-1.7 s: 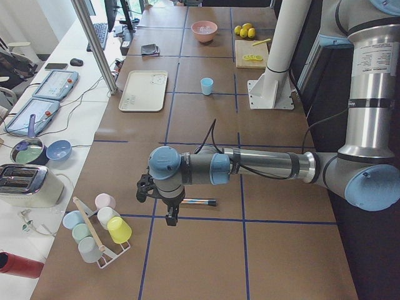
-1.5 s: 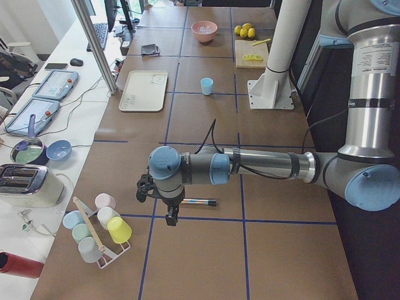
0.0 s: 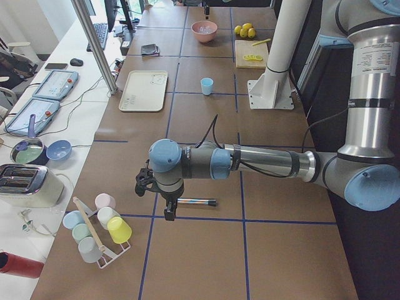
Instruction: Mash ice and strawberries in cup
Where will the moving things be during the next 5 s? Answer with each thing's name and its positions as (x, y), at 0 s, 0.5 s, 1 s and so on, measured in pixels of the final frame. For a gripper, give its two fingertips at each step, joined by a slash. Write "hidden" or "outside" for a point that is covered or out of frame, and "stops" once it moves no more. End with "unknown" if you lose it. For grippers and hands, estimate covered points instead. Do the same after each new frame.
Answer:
robot's right gripper: (206, 18)/(204, 13) (207, 21)/(206, 18) (208, 24)/(206, 21) (207, 27)/(206, 23) (207, 27)/(206, 24) (207, 28)/(206, 24) (208, 28)/(207, 25) (208, 28)/(206, 25) (208, 28)/(206, 25) (208, 28)/(207, 26) (208, 25)/(207, 23)

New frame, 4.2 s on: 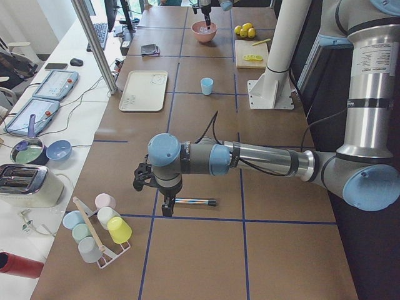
clear ice cube: (209, 29) (209, 29) (205, 27) (200, 25) (197, 26) (200, 45) (204, 64) (206, 78) (207, 80) hidden hidden
robot's right gripper: (208, 28)/(207, 25) (208, 28)/(207, 26) (208, 21)/(207, 19) (201, 15)/(200, 13) (196, 26)/(195, 24) (201, 51)/(201, 49) (205, 72)/(205, 70) (206, 78)/(207, 75) (206, 79)/(207, 76) (206, 81)/(207, 73) (203, 75)/(204, 66)

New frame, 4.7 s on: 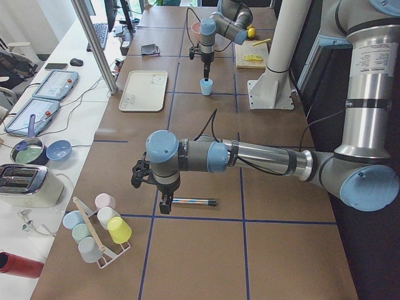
robot's left gripper: (168, 209)/(174, 187) (166, 208)/(172, 185) (165, 206)/(171, 184) (163, 204)/(169, 182) stops
robot's right gripper: (206, 80)/(207, 72) (199, 66)/(201, 58) (197, 47)/(199, 41) (198, 32)/(199, 25) (199, 20)/(198, 13) (198, 21)/(197, 15) (197, 24)/(197, 17) (198, 26)/(198, 20) (199, 28)/(199, 23) stops

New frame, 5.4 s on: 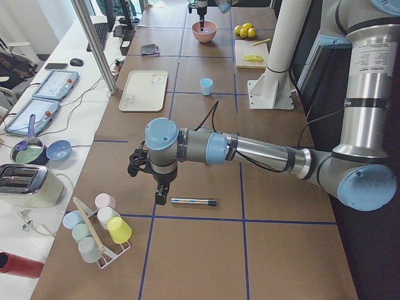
clear ice cube: (202, 31) (201, 27) (199, 28) (196, 32) (196, 40) (202, 56) (207, 72) (208, 76) (207, 78) (207, 80) hidden
robot's left gripper: (164, 201)/(170, 179) (163, 200)/(169, 178) (164, 199)/(170, 177) (165, 200)/(171, 177) (167, 201)/(172, 179) (169, 203)/(174, 181) stops
robot's right gripper: (201, 30)/(200, 27) (200, 28)/(200, 26) (197, 20)/(197, 18) (192, 23)/(192, 21) (195, 41)/(195, 39) (205, 60)/(205, 57) (207, 72)/(207, 70) (207, 76)/(207, 73) (206, 78)/(206, 76) (206, 79)/(206, 74) (204, 78)/(204, 70)

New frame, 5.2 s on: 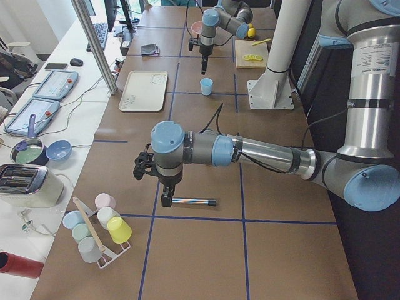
robot's left gripper: (169, 203)/(174, 181) (167, 202)/(173, 179) (167, 200)/(173, 177) (166, 197)/(173, 175) stops
robot's right gripper: (202, 74)/(203, 65) (193, 47)/(195, 40) (190, 30)/(192, 24) (195, 20)/(195, 14) (199, 21)/(198, 16) (201, 25)/(201, 19) (203, 29)/(202, 24) (205, 30)/(204, 25) (205, 32)/(205, 27) stops

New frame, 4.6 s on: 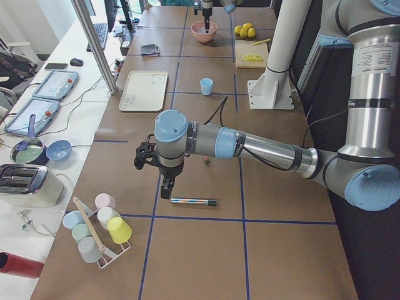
clear ice cube: (207, 32) (206, 31) (206, 30) (205, 35) (205, 47) (204, 58) (204, 68) (205, 74) (205, 79) hidden hidden
robot's right gripper: (206, 32)/(205, 28) (206, 32)/(205, 29) (205, 31)/(205, 29) (204, 25)/(203, 24) (197, 31)/(196, 30) (201, 51)/(201, 49) (204, 71)/(204, 69) (205, 78)/(205, 75) (205, 79)/(205, 76) (205, 80)/(206, 73) (204, 78)/(205, 69)

